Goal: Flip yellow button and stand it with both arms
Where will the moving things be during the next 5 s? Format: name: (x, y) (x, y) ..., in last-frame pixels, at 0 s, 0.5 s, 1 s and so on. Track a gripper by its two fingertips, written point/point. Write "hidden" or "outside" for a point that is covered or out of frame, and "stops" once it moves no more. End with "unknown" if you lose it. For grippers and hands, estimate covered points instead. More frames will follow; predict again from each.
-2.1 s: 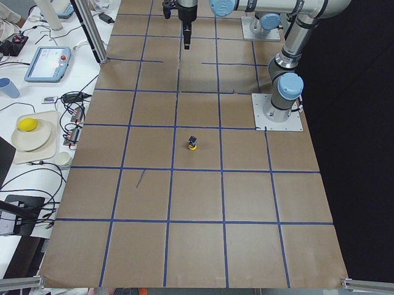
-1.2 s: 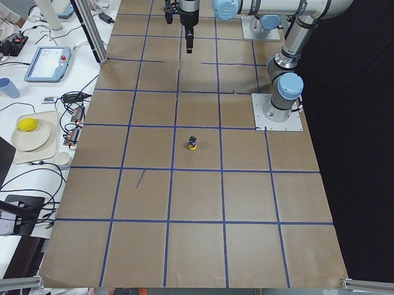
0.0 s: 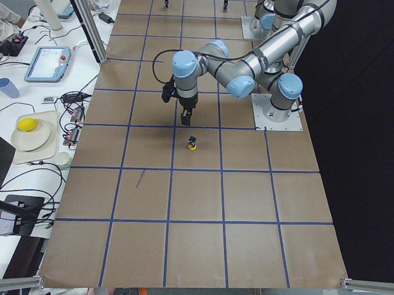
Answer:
yellow push button with black body: (192, 143) (192, 143) (192, 143) (192, 143) (191, 137) (191, 131) (190, 127) hidden hidden hidden hidden
robot's left gripper: (189, 125)/(194, 109) (186, 142)/(193, 127) (185, 147)/(193, 133) (189, 146)/(197, 133) (191, 145)/(196, 136) (191, 142)/(194, 136) (189, 120)/(192, 114) (185, 75)/(187, 67) (179, 30)/(179, 21) outside outside

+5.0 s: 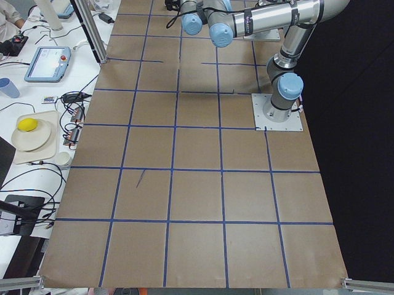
robot's left gripper: outside outside outside outside outside outside outside outside outside outside (189, 11)/outside

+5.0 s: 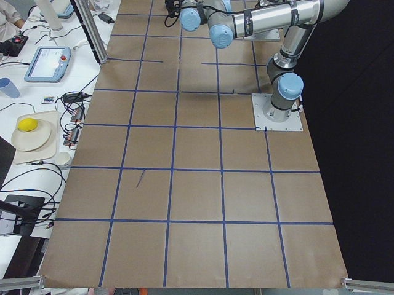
robot's left gripper: (189, 10)/outside (189, 47)/(187, 29) (181, 64)/(180, 50) (183, 57)/(184, 44) (183, 53)/(184, 41) stops
robot's right gripper: outside outside outside outside outside outside outside outside (186, 0)/outside (187, 2)/outside (189, 2)/outside

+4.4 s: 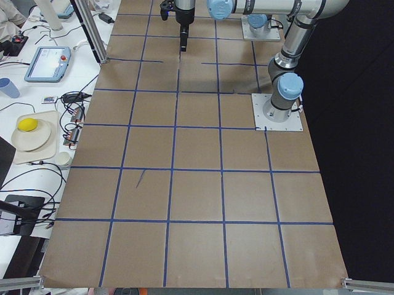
robot's right gripper: (187, 2)/outside (189, 2)/outside (189, 2)/(194, 0) (190, 3)/(194, 1) (189, 4)/(196, 0) (187, 1)/outside outside outside outside outside outside

